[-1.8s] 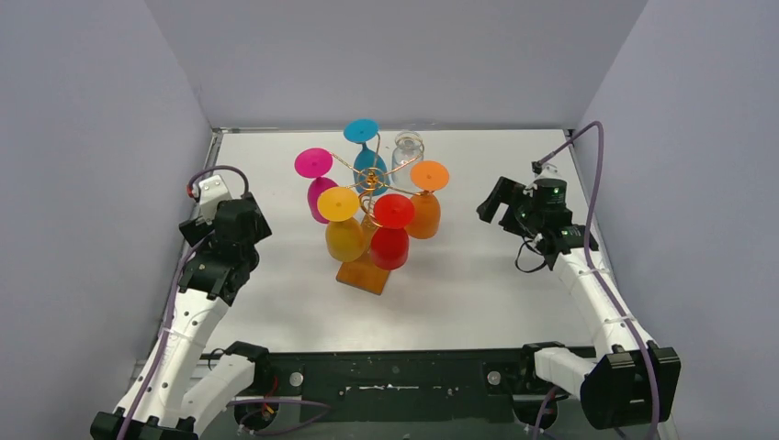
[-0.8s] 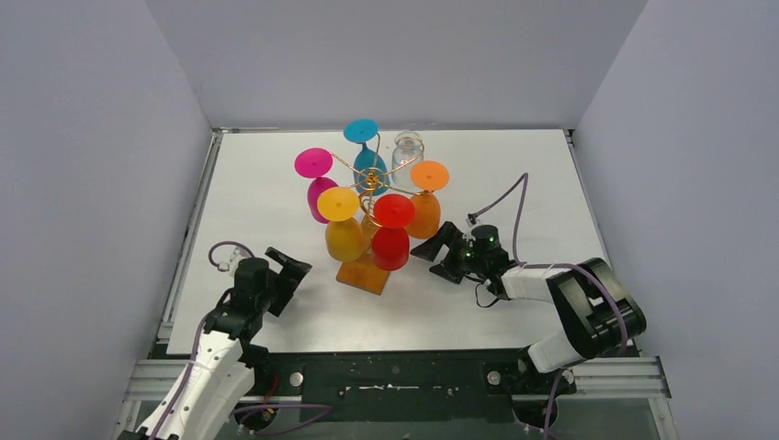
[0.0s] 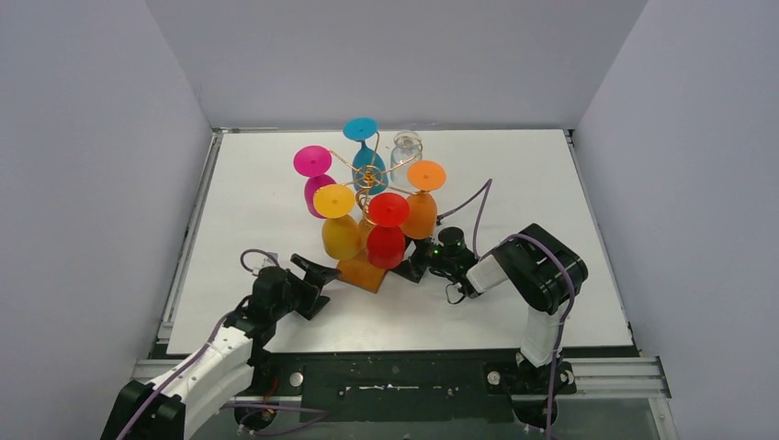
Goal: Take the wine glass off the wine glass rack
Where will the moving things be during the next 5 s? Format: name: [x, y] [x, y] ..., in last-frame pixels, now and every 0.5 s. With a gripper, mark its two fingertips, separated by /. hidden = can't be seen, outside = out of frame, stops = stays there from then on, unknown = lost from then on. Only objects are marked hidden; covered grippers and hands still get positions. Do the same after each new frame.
red wine glass: [387, 230] [385, 222] [386, 215] [388, 208] [388, 208] [388, 208] [388, 208] [388, 208] [388, 208] [391, 201] [389, 194]
orange wine glass: [421, 201] [421, 194] [423, 187] [425, 180] stops
gold wire rack with wooden base: [366, 224] [368, 214] [370, 207] stops
yellow wine glass: [338, 222] [337, 212] [339, 204] [343, 197] stops
pink wine glass: [318, 184] [323, 173] [327, 167] [330, 162] stops
blue wine glass: [366, 158] [368, 150] [371, 144] [374, 138] stops
clear wine glass: [405, 162] [409, 152] [411, 146] stops
robot's left gripper: [327, 296]/[339, 271] [340, 272]/[347, 249] [349, 258]/[354, 237] [330, 275]/[338, 253] [291, 279]/[307, 256] [273, 255]/[298, 234] [270, 250]/[296, 230] stops
robot's right gripper: [378, 247]/[390, 266] [377, 239]/[389, 259] [388, 217]/[400, 238] [429, 221]/[444, 245] [478, 183]/[503, 200] [430, 145]/[457, 153] [418, 178]/[439, 190] [409, 171]/[425, 180] [401, 181]/[410, 188] [400, 185]/[402, 187] [402, 178]/[403, 180]

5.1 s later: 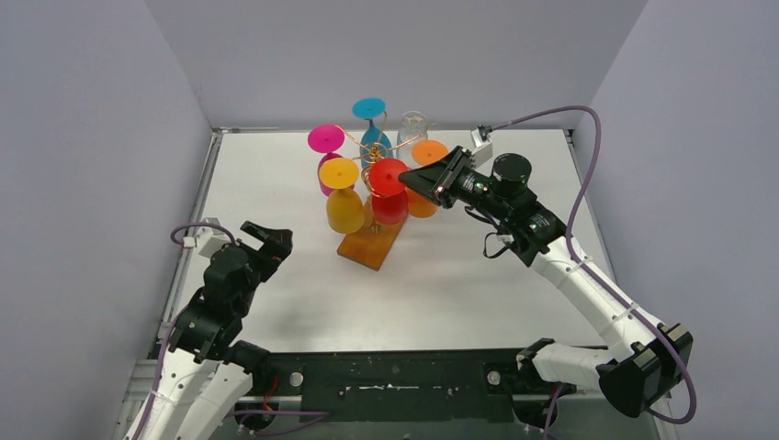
red wine glass: [388, 192] [383, 197] [379, 199] [375, 201] [370, 197] [375, 188] [379, 187] [383, 186] [385, 185] [388, 183] [389, 191]
robot's right gripper: [400, 177]/[401, 178] [393, 181]/[393, 182] [389, 181]/[390, 182] [386, 188]/[387, 189] [379, 183]/[380, 184] [386, 174]/[387, 175] [392, 173]/[393, 175] [397, 169]/[397, 170] [396, 171]/[397, 172] [398, 172]/[399, 173] [401, 176]/[402, 177]

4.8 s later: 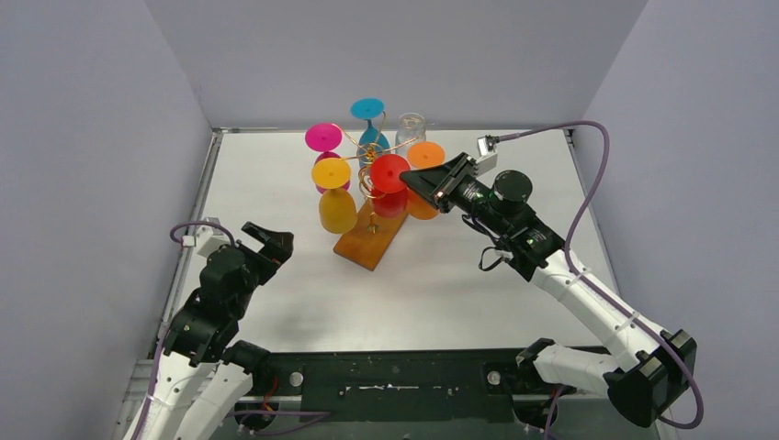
red wine glass: [389, 186] [387, 203] [393, 218] [414, 252] [400, 259] [393, 261] [392, 265] [394, 268] [397, 268] [396, 264] [392, 262]
robot's left gripper: [265, 257]/[290, 233] [274, 254]/[301, 236] [292, 256]/[317, 244] [335, 256]/[347, 247] [359, 258]/[369, 256] [393, 281]/[397, 283] [388, 269]/[390, 269] [394, 273]/[394, 273] stops
robot's right gripper: [401, 176]/[401, 177] [402, 192]/[403, 194] [409, 211]/[410, 212] [428, 250]/[429, 250] [409, 256]/[410, 256] [404, 257]/[404, 258] [404, 265]/[404, 265] [401, 267]/[402, 267] [403, 264]/[404, 263] [403, 262]/[403, 261] [405, 262]/[409, 258]

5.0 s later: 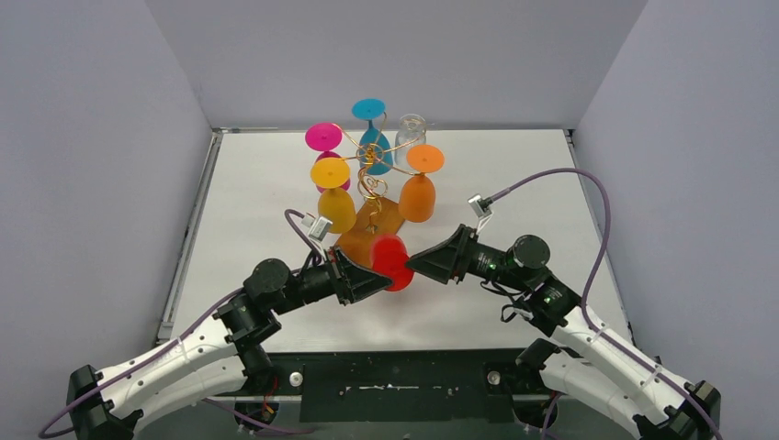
red wine glass: [392, 261] [394, 267] [396, 273] [399, 283] [399, 290] [404, 294] [408, 294] [408, 290] [426, 278] [464, 258] [474, 242]
robot's left gripper: [392, 278]/[392, 279] [384, 287]/[384, 288] [382, 298]/[382, 299] [381, 323]/[381, 325] [377, 332]/[376, 334] [373, 339]/[372, 341] [377, 337]/[375, 341] [382, 312]/[377, 340] [350, 273]/[369, 300] [289, 265]/[323, 270] [279, 263]/[318, 265]
robot's right gripper: [406, 262]/[410, 257] [443, 234]/[465, 239] [427, 244]/[445, 248] [434, 243]/[435, 245] [418, 265]/[413, 266] [427, 270]/[421, 270] [425, 270]/[424, 269] [421, 269]/[420, 268] [426, 261]/[428, 260] [470, 236]/[473, 237] [475, 216]/[478, 217]

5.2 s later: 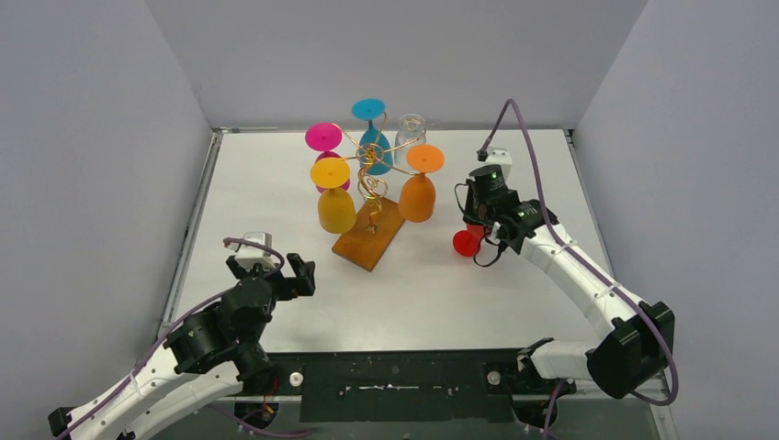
red wine glass: [473, 235] [467, 225] [470, 207] [471, 200] stops
robot's right gripper: [469, 209]/[472, 210] [460, 203]/[463, 203] [464, 183]/[467, 184] [457, 185]/[466, 186] [452, 183]/[471, 183] [461, 170]/[481, 172] [473, 157]/[500, 165] [439, 151]/[460, 159] [426, 158]/[439, 168] [432, 153]/[436, 158] [434, 151]/[435, 153]

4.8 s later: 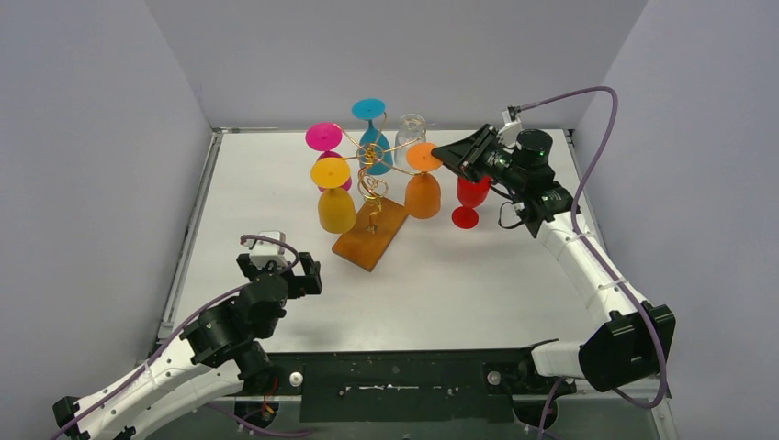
orange wine glass: [422, 181] [430, 179] [422, 179] [420, 182] [417, 179] [414, 173] [411, 170] [415, 168] [425, 165] [439, 176] [455, 193]
robot's left gripper: [278, 262]/[317, 262] [278, 262]/[317, 261] [278, 262]/[318, 261] [278, 262]/[318, 262] [278, 262]/[318, 262] [278, 262]/[318, 262] [278, 262]/[318, 262] [278, 262]/[318, 262] [281, 261]/[321, 263] [285, 261]/[325, 264] [314, 266]/[348, 279]
robot's right gripper: [434, 152]/[435, 155] [435, 152]/[436, 154] [432, 153]/[432, 155] [433, 156]/[434, 158] [420, 157]/[421, 159] [418, 144]/[419, 146] [422, 141]/[423, 143] [427, 141]/[428, 144] [436, 139]/[436, 141] [460, 132]/[461, 134] [471, 155]/[473, 156]

